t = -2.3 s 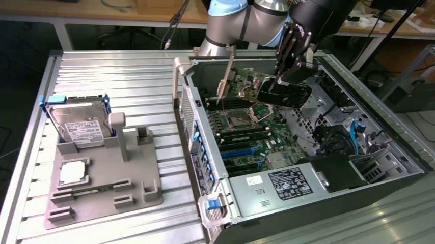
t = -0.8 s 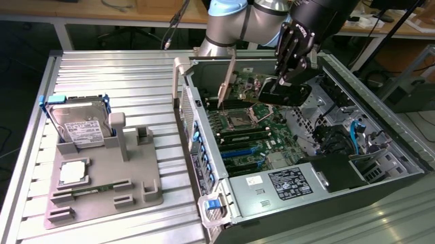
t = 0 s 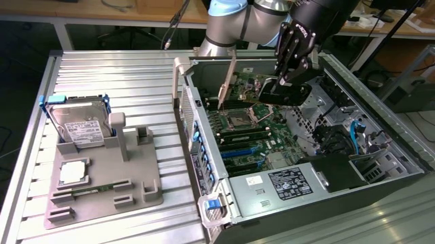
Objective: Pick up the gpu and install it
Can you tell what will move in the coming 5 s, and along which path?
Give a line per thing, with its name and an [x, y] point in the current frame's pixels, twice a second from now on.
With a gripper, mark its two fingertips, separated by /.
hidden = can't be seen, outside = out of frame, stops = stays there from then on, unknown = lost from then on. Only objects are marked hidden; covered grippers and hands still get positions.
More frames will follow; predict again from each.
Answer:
green graphics card: [264, 87] [264, 88] [265, 89] [265, 90] [266, 92] [266, 93] [266, 94] [266, 94] [266, 96] stops

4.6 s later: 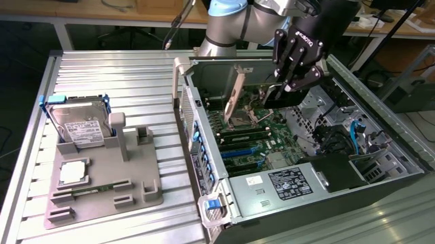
green graphics card: [266, 97] [265, 98] [264, 100] [263, 102] [262, 104] [262, 105] [261, 107] [261, 108] stops
gripper: [275, 90]/[280, 96] [275, 92]/[279, 98] [274, 93]/[278, 100] [273, 95]/[277, 102] [272, 98]/[276, 104] [271, 99]/[275, 105] [270, 101]/[274, 107] [270, 102]/[274, 108] [269, 103]/[273, 109] stops

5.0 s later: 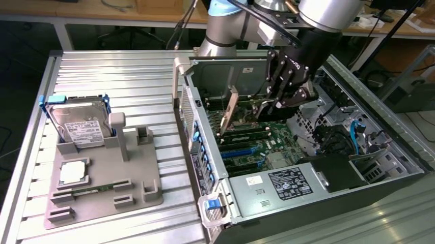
gripper: [268, 105]/[272, 111] [268, 106]/[271, 112] [267, 107]/[271, 113] [267, 108]/[271, 114] [266, 109]/[270, 115] [266, 109]/[270, 115] [266, 110]/[269, 116] [265, 111]/[269, 117] stops

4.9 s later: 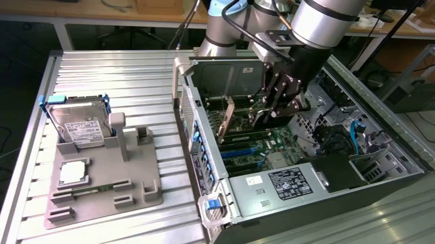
gripper: [264, 113]/[268, 119] [264, 114]/[267, 120] [263, 115]/[267, 121] [263, 116]/[266, 122] [262, 117]/[266, 123] [262, 118]/[265, 124] [261, 119]/[265, 125] stops

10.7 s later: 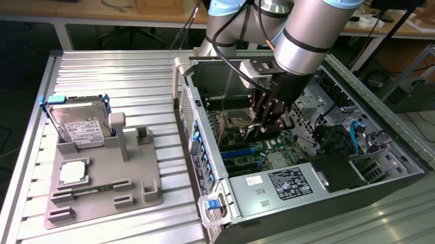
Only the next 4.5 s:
green graphics card: [247, 131] [247, 131] [246, 132] [246, 133] [244, 135] [241, 136] [239, 138] [238, 141] stops
gripper: [255, 127]/[258, 133] [255, 127]/[258, 133] [255, 128]/[258, 133] [254, 128]/[257, 134] [250, 131]/[253, 137] [248, 133]/[251, 139] [245, 135]/[248, 141] [243, 137]/[245, 143] stops

